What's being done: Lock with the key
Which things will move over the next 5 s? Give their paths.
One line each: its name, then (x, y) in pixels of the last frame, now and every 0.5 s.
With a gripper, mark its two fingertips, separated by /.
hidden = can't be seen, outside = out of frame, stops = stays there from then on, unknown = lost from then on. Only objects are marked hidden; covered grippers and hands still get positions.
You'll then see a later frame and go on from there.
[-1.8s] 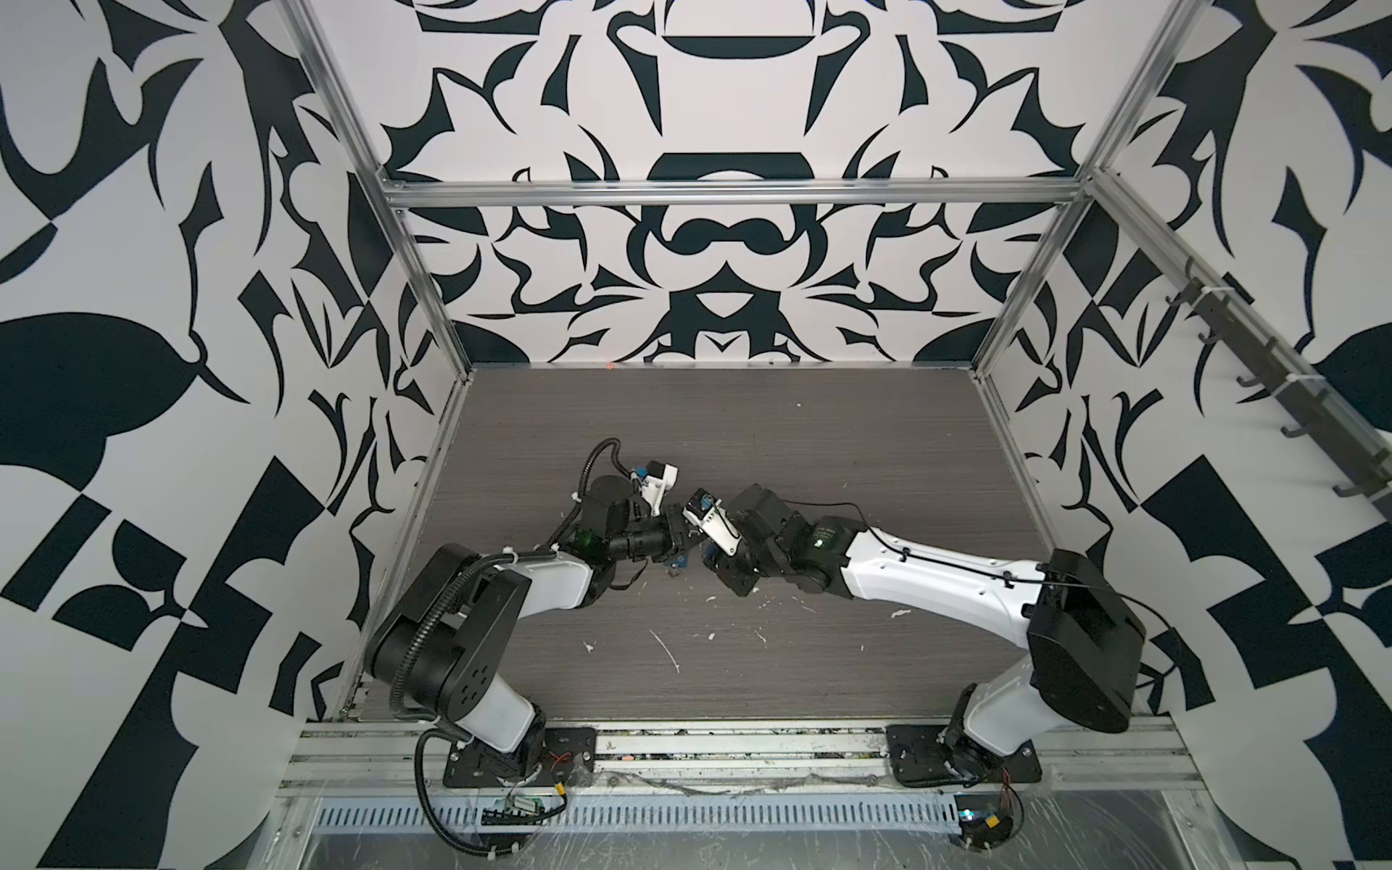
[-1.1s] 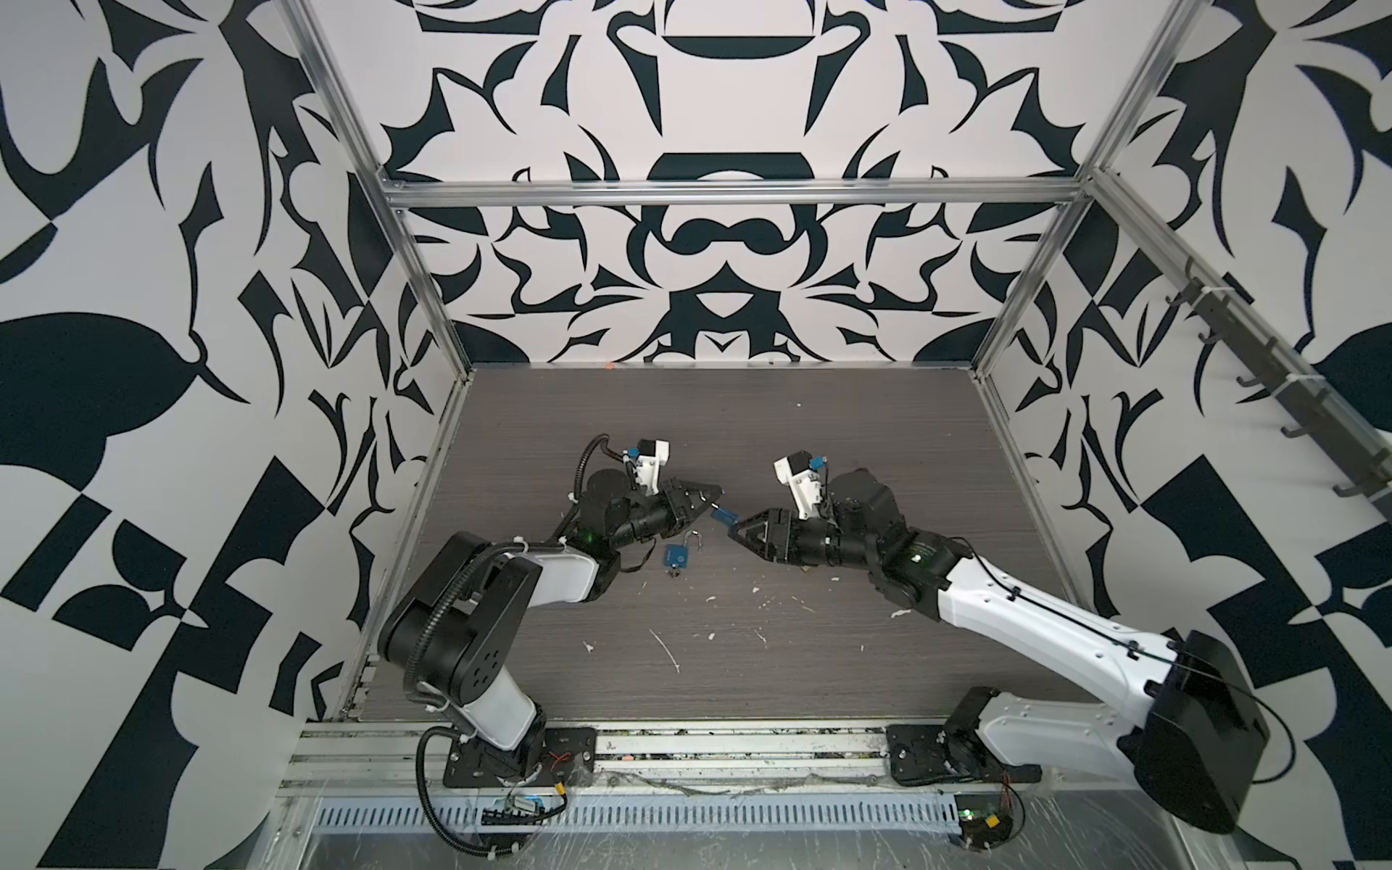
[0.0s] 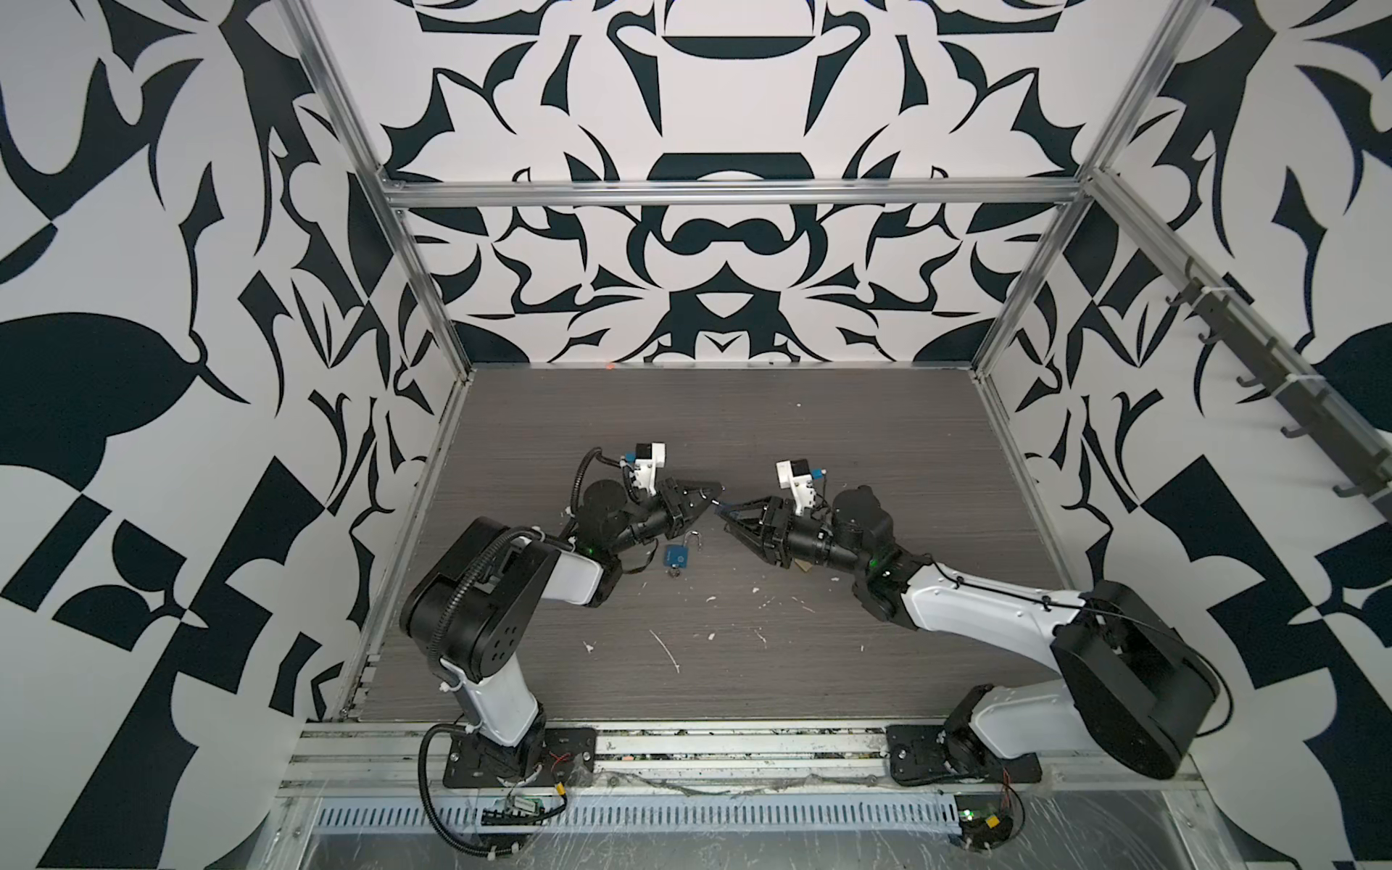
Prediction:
blue padlock: (726, 513) (724, 514) (720, 519) (718, 522) (722, 520) (724, 518) (735, 496) (742, 492) (740, 493) (742, 489) (748, 478)
robot's left gripper: (719, 488)/(720, 486) (719, 488)/(720, 487) (715, 496)/(716, 494) (713, 500)/(714, 498) (717, 497)/(718, 494) (722, 496)/(723, 493) (713, 507)/(722, 476) (701, 454)/(708, 446) (744, 482)/(745, 480) (746, 488)/(747, 487) (752, 474)/(753, 472)
robot's right gripper: (720, 513)/(726, 525) (725, 516)/(734, 523) (745, 533)/(761, 517) (731, 538)/(742, 522) (722, 531)/(727, 524) (724, 527)/(727, 524) (738, 503)/(739, 502) (751, 496)/(751, 500) (747, 494)/(748, 498) (749, 498)/(751, 500) (753, 479)/(753, 482)

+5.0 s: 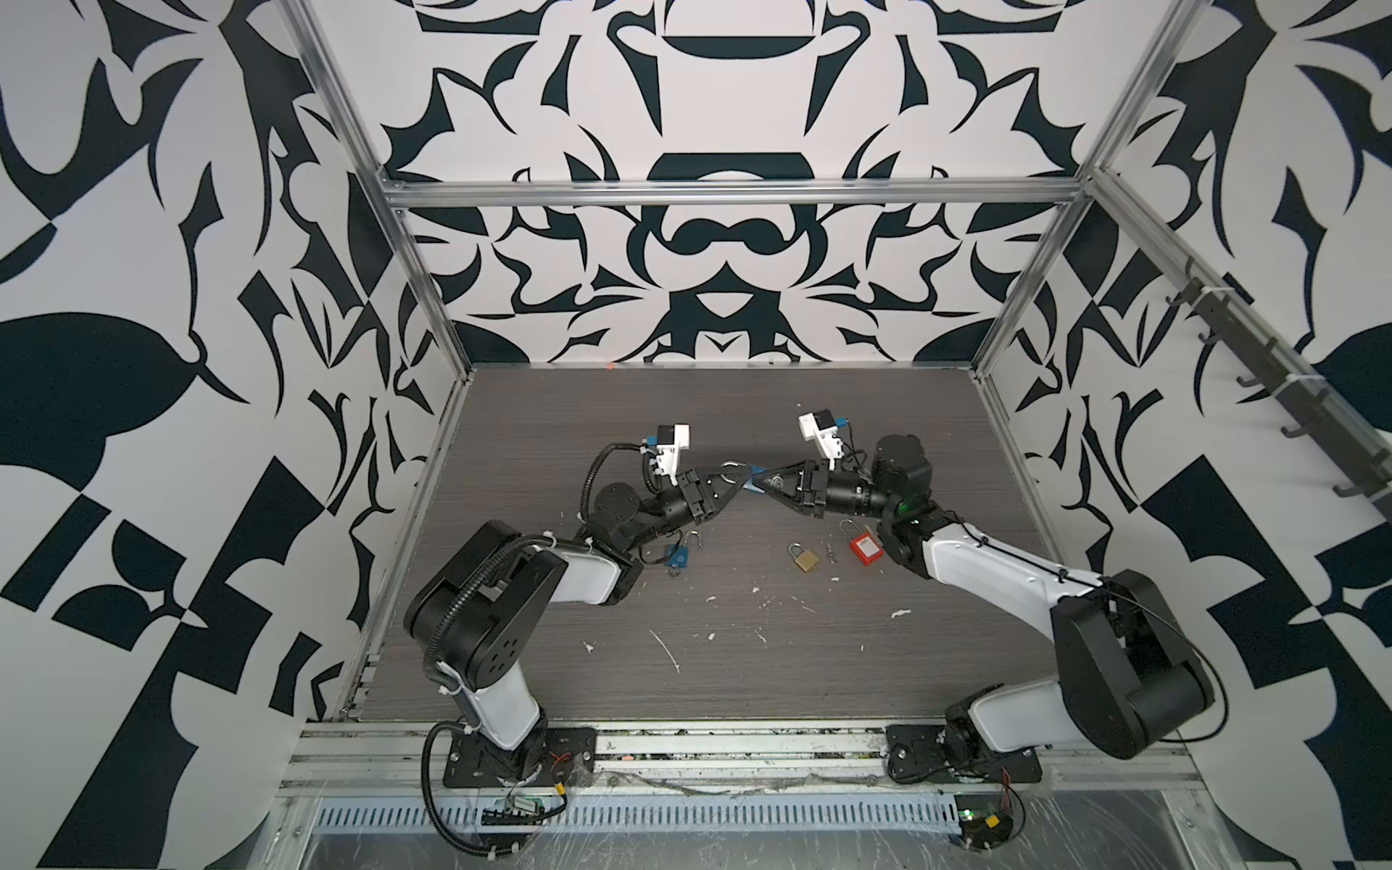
robot's left gripper: (751, 475)/(752, 473) (755, 472)/(756, 470) (759, 477)/(760, 475) (761, 483)/(762, 481) (761, 480)/(761, 477) (697, 469)/(699, 456) (715, 484)/(716, 483) (730, 498)/(731, 496) stops
robot's right gripper: (752, 480)/(753, 483) (755, 474)/(756, 478) (762, 482)/(764, 485) (769, 488)/(772, 491) (767, 480)/(768, 481) (787, 475)/(787, 477) (777, 488)/(777, 491) (768, 493)/(768, 496) stops

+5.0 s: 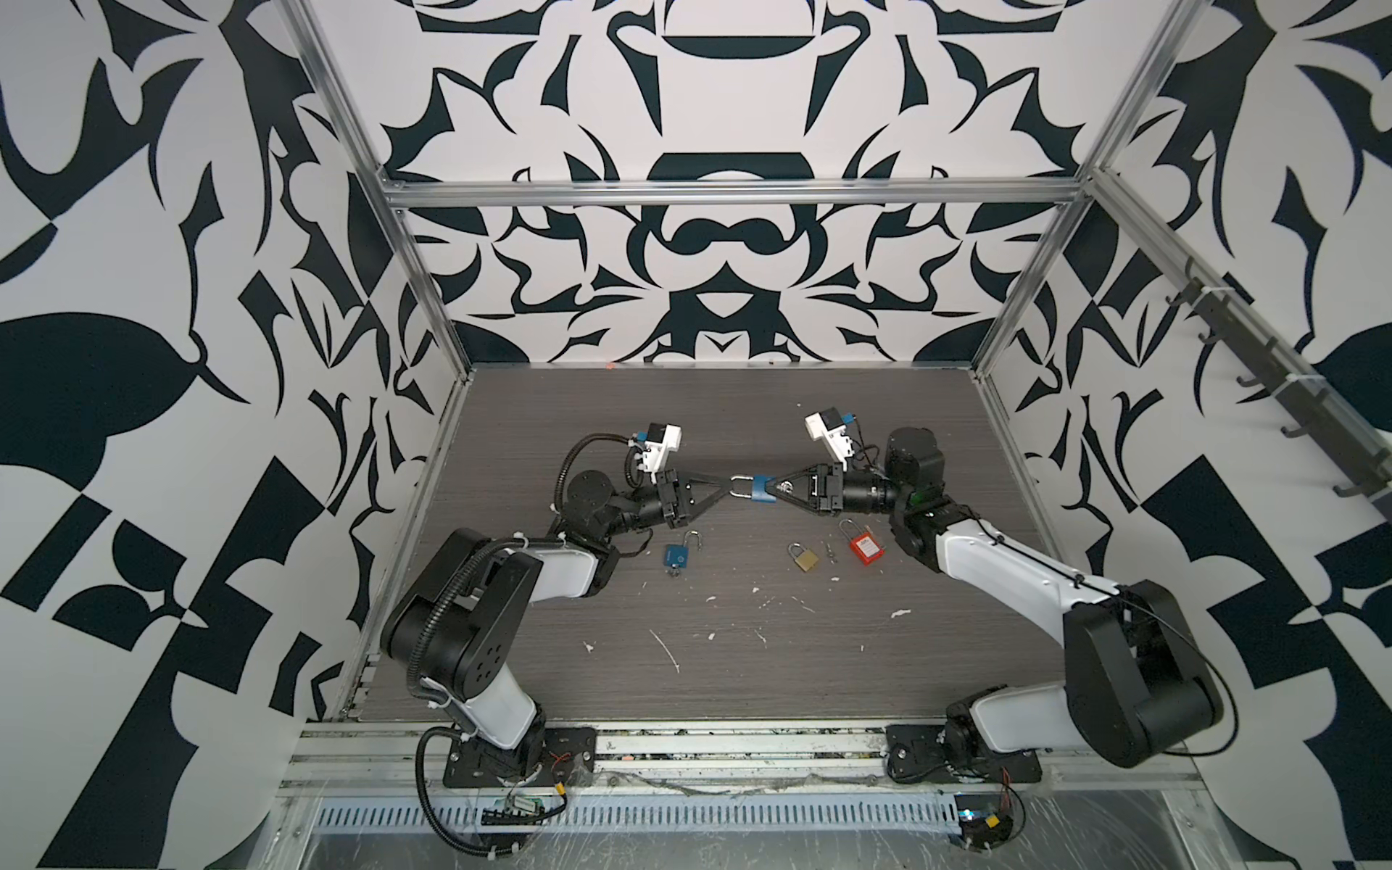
robot's right gripper: (764, 489)/(764, 490) (757, 479)/(757, 481) (750, 462)/(751, 464) (758, 493)/(759, 496) (758, 489)/(758, 492) (779, 481)/(779, 483) (757, 497)/(758, 499) (755, 497)/(756, 498) (776, 492)/(779, 497) stops

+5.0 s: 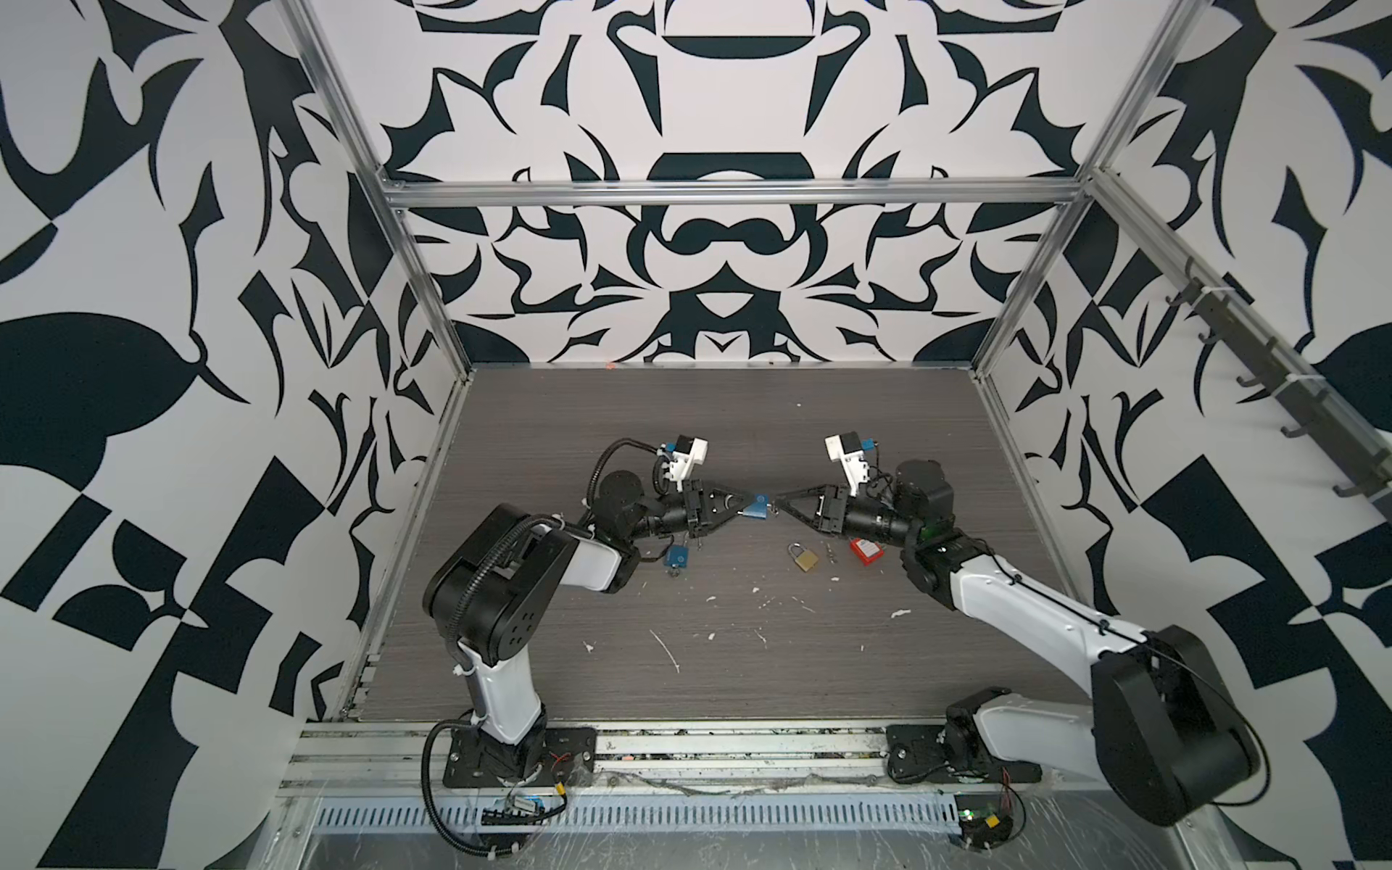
blue padlock: (750, 505) (750, 505) (750, 505) (751, 504) (752, 502) (749, 501) (735, 496) (721, 504) (709, 516) (715, 522) (736, 518)
small silver key: (774, 507) (774, 507) (774, 506) (774, 504) (774, 502) (773, 501) (779, 496) hidden hidden hidden (766, 548)
robot's left gripper: (752, 501)/(753, 498) (754, 502)/(754, 499) (754, 502)/(754, 499) (754, 502)/(755, 499) (756, 498)/(756, 495) (752, 497)/(752, 493) (735, 491)/(736, 487) (715, 489)/(720, 488) (707, 510)/(713, 509) (712, 517)/(718, 516) (740, 509)/(746, 510)
robot's right gripper: (778, 499)/(781, 501) (781, 497)/(784, 499) (774, 499)/(776, 501) (771, 499)/(772, 500) (770, 502)/(771, 502) (772, 501)/(772, 501) (785, 495)/(785, 496) (772, 540)/(773, 541) (775, 537)/(775, 537) (770, 539)/(780, 545) (790, 519)/(803, 524)

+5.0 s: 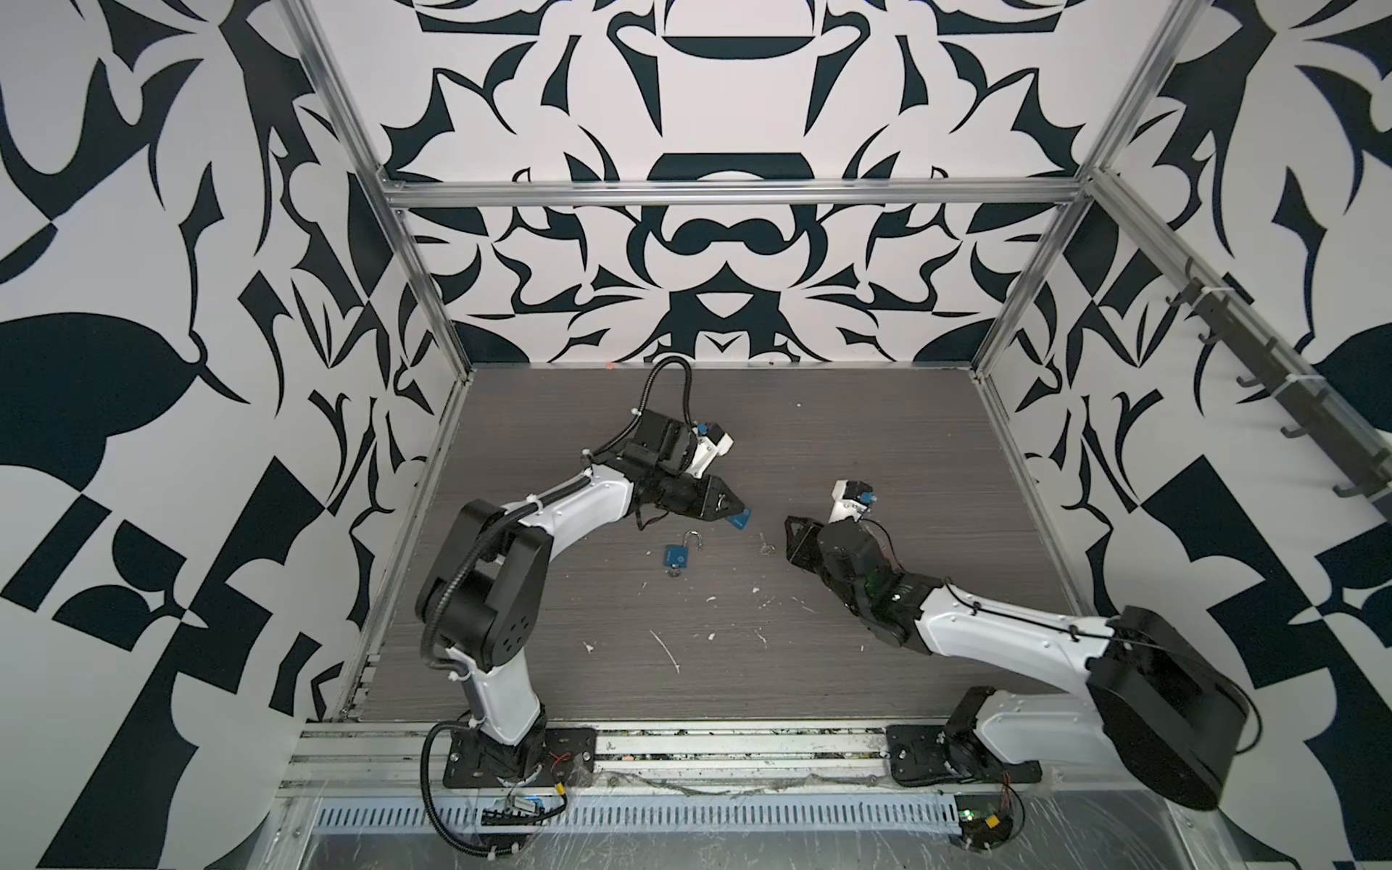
blue padlock: (735, 515) (746, 548) (751, 553) (753, 552) (753, 552) hidden hidden hidden hidden hidden hidden
robot's left gripper: (738, 509)/(744, 510) (752, 545)/(757, 547) (750, 538)/(763, 544) (703, 468)/(735, 484) (642, 512)/(690, 513) (592, 528)/(642, 517) (595, 529)/(644, 520) (600, 535)/(648, 528) (595, 539)/(643, 530) (601, 550)/(649, 541) (608, 555)/(654, 546)
robot's right gripper: (789, 520)/(802, 526) (807, 533)/(820, 536) (803, 539)/(816, 541) (786, 531)/(798, 533) (746, 530)/(760, 529) (707, 542)/(734, 537) (671, 552)/(702, 547) stops

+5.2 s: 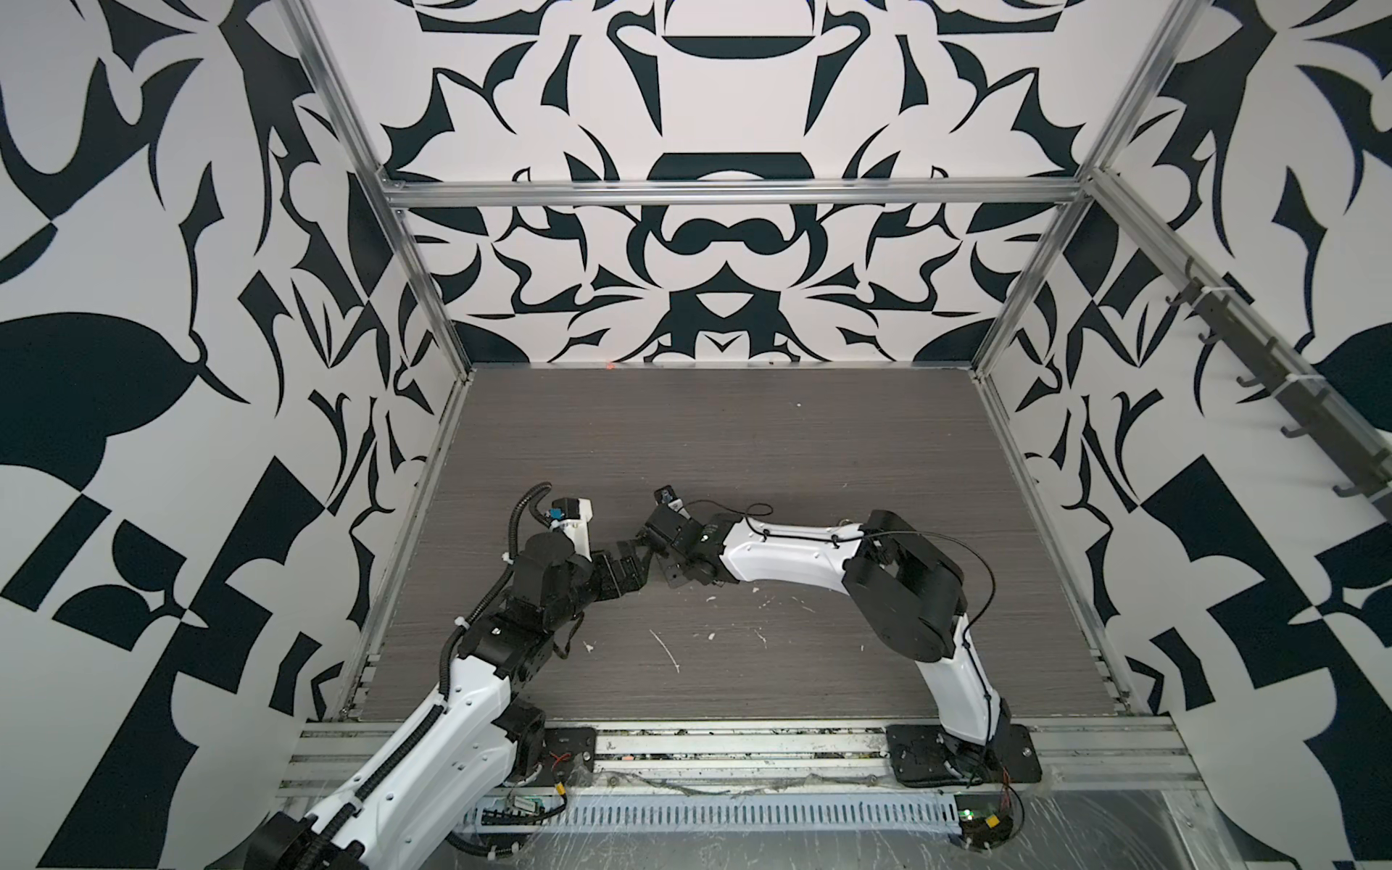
robot's left gripper: (608, 554)/(653, 544) (608, 551)/(651, 540) (612, 550)/(654, 539) (615, 551)/(656, 541) (620, 557)/(661, 545) (642, 556)/(676, 542) (661, 547)/(687, 535) (675, 546)/(691, 536) (686, 535)/(690, 532) (685, 530)/(689, 527) (685, 525)/(688, 520)
robot's right gripper: (672, 560)/(698, 547) (669, 564)/(694, 552) (672, 566)/(697, 554) (676, 562)/(694, 554) (698, 554)/(715, 546) (704, 556)/(719, 546) (689, 566)/(702, 552) (681, 565)/(694, 549) (681, 560)/(694, 545) (674, 548)/(695, 526) (701, 548)/(719, 518)

